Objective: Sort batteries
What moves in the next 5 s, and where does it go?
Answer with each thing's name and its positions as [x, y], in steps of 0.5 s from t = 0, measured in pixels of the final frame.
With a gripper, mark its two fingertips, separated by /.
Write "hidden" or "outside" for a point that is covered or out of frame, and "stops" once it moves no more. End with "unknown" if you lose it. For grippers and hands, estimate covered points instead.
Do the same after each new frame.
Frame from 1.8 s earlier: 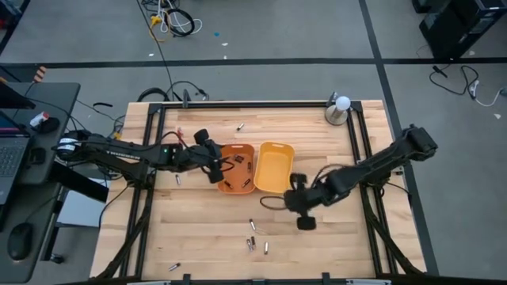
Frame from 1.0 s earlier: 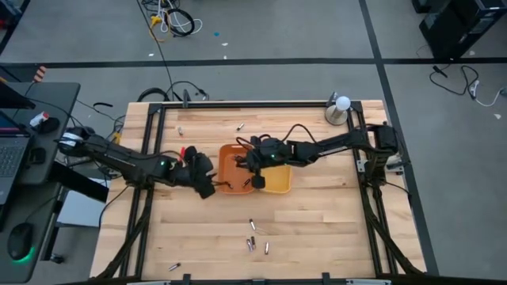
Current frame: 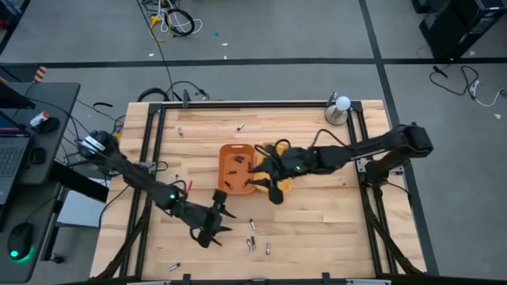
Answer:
robot's left gripper: [236, 218]/[232, 229] [250, 229]/[246, 236] [255, 235]/[250, 245] [258, 240]/[254, 245] [255, 235]/[251, 240] [256, 235]/[253, 240] [259, 236]/[253, 242] [263, 240]/[258, 246] [261, 241]/[261, 242] [261, 236]/[261, 237] [249, 207]/[249, 208]
robot's right gripper: [250, 183]/[249, 174] [267, 188]/[269, 179] [269, 185]/[272, 177] [276, 203]/[278, 194] [277, 201]/[279, 192] [276, 198]/[278, 190] [276, 198]/[278, 190] [276, 199]/[278, 190] [276, 199]/[278, 191] [282, 201]/[283, 192] [282, 206]/[285, 198]

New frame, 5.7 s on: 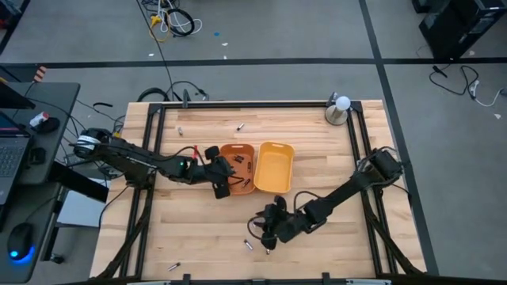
black battery: [236, 178] [237, 175] [236, 175] [233, 170] stops
silver battery: [254, 225] [256, 226] [256, 221] [256, 219] [261, 214] [269, 191] [276, 177] [279, 182] stops
robot's left gripper: [234, 168]/[235, 172] [236, 161]/[240, 171] [237, 164]/[240, 173] [240, 170]/[242, 180] [234, 180]/[236, 190] [229, 211]/[228, 222] [231, 223]/[230, 234] [234, 230]/[231, 241] [234, 229]/[232, 240] [236, 222]/[234, 233] [239, 224]/[237, 235]
robot's right gripper: [254, 223]/[256, 216] [253, 227]/[257, 215] [260, 222]/[262, 214] [262, 224]/[263, 220] [260, 223]/[260, 222] [276, 190]/[276, 189] [278, 179]/[279, 176] [276, 180]/[280, 174] [271, 202]/[273, 194] [271, 212]/[272, 204] [271, 215]/[272, 207]

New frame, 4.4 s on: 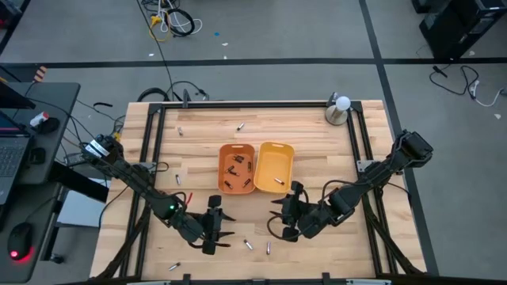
robot's left gripper: [236, 222]/[234, 233] [238, 223]/[237, 235] [243, 231]/[241, 242] [248, 236]/[245, 247] [250, 231]/[248, 242] stops
robot's right gripper: [271, 212]/[272, 204] [271, 213]/[272, 205] [275, 227]/[274, 219] [279, 235]/[279, 228] [272, 254]/[271, 246] [269, 260]/[265, 252] [270, 251]/[266, 244] [270, 252]/[266, 247] [265, 254]/[262, 249] [262, 254]/[261, 251] [262, 251]/[262, 250]

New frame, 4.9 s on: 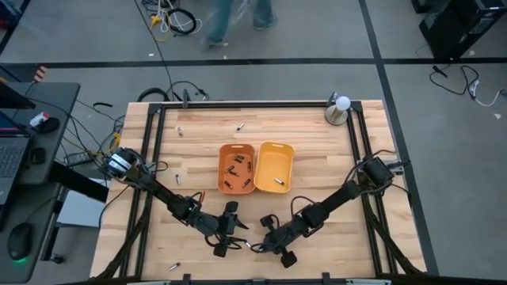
robot's left gripper: [249, 230]/[246, 240] [249, 230]/[246, 240] [249, 230]/[246, 240] [239, 216]/[238, 227] [238, 171]/[239, 182] [242, 143]/[243, 153] [240, 124]/[242, 134] [240, 126]/[243, 134] [241, 132]/[243, 140] [241, 133]/[244, 142] [239, 140]/[243, 149]
robot's right gripper: [262, 251]/[261, 250] [266, 238]/[266, 237] [273, 206]/[273, 205] [278, 180]/[279, 180] [277, 164]/[277, 163] [277, 155]/[277, 154] [279, 161]/[279, 160] [278, 160]/[278, 159] [279, 166]/[279, 165] [278, 162]/[278, 161] [277, 166]/[277, 160]

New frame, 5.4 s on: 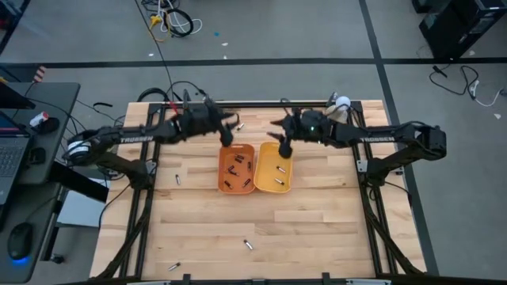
silver battery: [240, 127] hidden hidden hidden hidden hidden hidden [264, 115] [266, 126] [269, 145] [270, 165]
robot's left gripper: [236, 116]/[240, 123] [235, 97]/[240, 101] [239, 103]/[243, 108] [237, 118]/[241, 122] [237, 123]/[241, 127] [239, 126]/[242, 129] [242, 123]/[242, 123] [254, 117]/[254, 117] [266, 129]/[266, 129] [268, 157]/[268, 157] [272, 157]/[270, 161]
robot's right gripper: [267, 135]/[270, 126] [271, 113]/[275, 105] [280, 110]/[284, 102] [288, 100]/[293, 93] [291, 95]/[296, 88] [294, 97]/[298, 90] [297, 96]/[301, 89] [306, 89]/[311, 83] [307, 86]/[312, 81] [293, 102]/[297, 98] [294, 117]/[298, 113]

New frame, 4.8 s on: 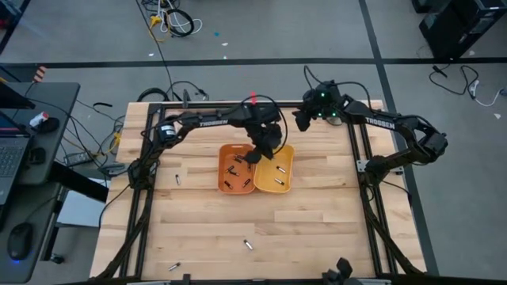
silver battery: [271, 157] [269, 177] [265, 188] [267, 179] [269, 173] [271, 169] stops
robot's left gripper: [272, 157]/[271, 158] [266, 152]/[264, 159] [250, 136]/[250, 143] [226, 118]/[228, 125] [189, 128]/[195, 131] [175, 125]/[182, 126] [177, 129]/[184, 129] [177, 130]/[184, 129] [178, 135]/[184, 135] [181, 134]/[182, 134] [212, 125]/[213, 125]
robot's right gripper: [292, 113]/[296, 108] [292, 119]/[296, 114] [285, 120]/[289, 114] [287, 128]/[290, 122] [285, 130]/[288, 124] stops

